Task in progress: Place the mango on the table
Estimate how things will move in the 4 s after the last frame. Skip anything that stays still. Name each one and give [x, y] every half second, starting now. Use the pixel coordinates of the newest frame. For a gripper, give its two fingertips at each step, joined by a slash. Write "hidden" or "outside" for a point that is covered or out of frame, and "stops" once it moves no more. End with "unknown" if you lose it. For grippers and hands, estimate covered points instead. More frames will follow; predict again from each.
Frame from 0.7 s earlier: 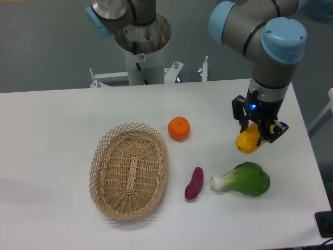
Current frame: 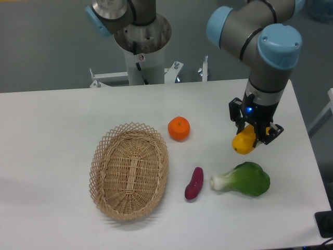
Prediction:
yellow mango: [248, 139] [241, 137] [234, 135] [230, 134] [229, 135] stops
gripper: [255, 144]/[241, 134] [243, 148]/[231, 139] [236, 142]/[227, 132] [229, 141]/[221, 130] [232, 143]/[219, 126] [251, 146]/[233, 126] [274, 137]/[249, 115] [293, 119]/[268, 97] [297, 112]/[274, 89]

